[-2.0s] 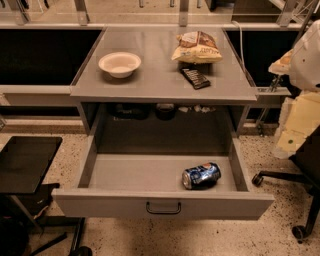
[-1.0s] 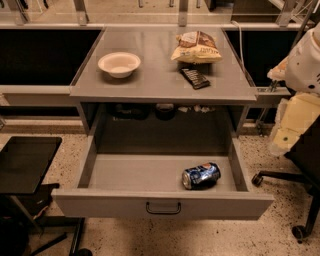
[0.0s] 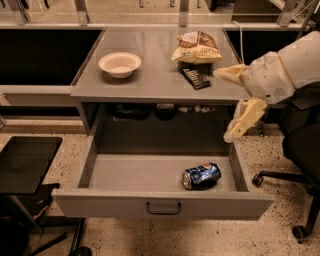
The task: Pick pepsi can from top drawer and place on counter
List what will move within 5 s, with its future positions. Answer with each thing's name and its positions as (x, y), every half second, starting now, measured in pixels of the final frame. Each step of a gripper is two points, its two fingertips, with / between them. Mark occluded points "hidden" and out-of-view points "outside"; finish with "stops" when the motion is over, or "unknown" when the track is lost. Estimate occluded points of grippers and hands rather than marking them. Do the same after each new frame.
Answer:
robot gripper with yellow fingers: (227, 140)/(214, 73) (202, 138)/(186, 69) (200, 143)/(182, 72) (204, 151)/(186, 81) (205, 168)/(190, 101) (204, 180)/(193, 115) (201, 180)/(193, 118) (204, 181)/(197, 120) (207, 183)/(201, 123) (208, 190)/(201, 129) (201, 191)/(191, 132)

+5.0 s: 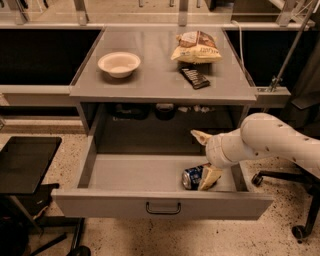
blue pepsi can: (202, 176) (202, 176) (201, 175) (201, 173) (204, 174) (208, 177) (211, 180) stops
robot gripper with yellow fingers: (201, 191)/(191, 132) (194, 192)/(179, 138) (188, 187)/(175, 147) (181, 180)/(176, 158) (179, 176)/(176, 162) (178, 174)/(176, 164) (177, 171)/(175, 167) (183, 182)/(174, 156) (190, 192)/(173, 145) (199, 192)/(180, 141) (208, 191)/(188, 136)

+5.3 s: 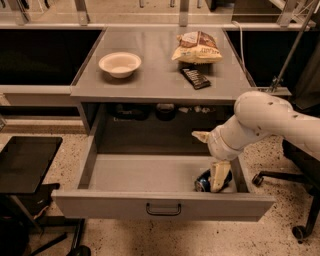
blue pepsi can: (214, 180) (214, 180) (214, 180) (214, 180) (213, 179) (215, 181) (215, 173) (213, 159) (210, 146) stops
robot gripper with yellow fingers: (214, 191)/(193, 134) (214, 187)/(193, 128) (214, 186)/(196, 128) (215, 185)/(202, 128) (215, 175)/(208, 119) (214, 181)/(203, 124) (212, 179)/(203, 122) (210, 173)/(205, 117) (209, 167)/(207, 113) (212, 157)/(215, 106) (211, 154)/(213, 106)

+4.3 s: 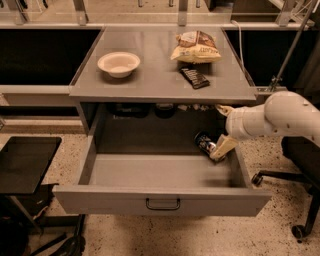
robot gripper with yellow fingers: (213, 158)/(216, 106) (211, 155)/(214, 106) (206, 154)/(205, 106) (202, 154)/(199, 106) (204, 156)/(202, 107) (204, 160)/(203, 112) (204, 162)/(204, 115) (204, 164)/(205, 117) (204, 163)/(204, 122) (202, 157)/(202, 127) (201, 151)/(201, 129)

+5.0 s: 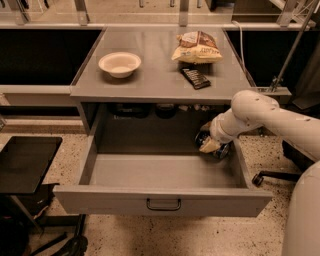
blue pepsi can: (213, 144) (213, 143) (214, 144) (216, 144) (218, 142) (232, 130) (268, 103) (293, 81) (276, 72) (246, 55) (231, 59)
robot gripper with yellow fingers: (201, 151)/(201, 129) (201, 148)/(202, 127) (202, 147)/(204, 127) (205, 147)/(209, 126) (210, 147)/(217, 124) (225, 136)/(235, 113) (262, 109)/(276, 84) (287, 87)/(305, 61) (272, 76)/(289, 50) (242, 58)/(254, 31) (228, 61)/(237, 36)

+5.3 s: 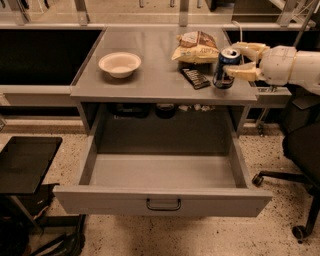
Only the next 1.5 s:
blue pepsi can: (226, 69) (224, 74) stops
robot gripper with yellow fingers: (224, 69)/(233, 45) (221, 74)/(230, 52) stops

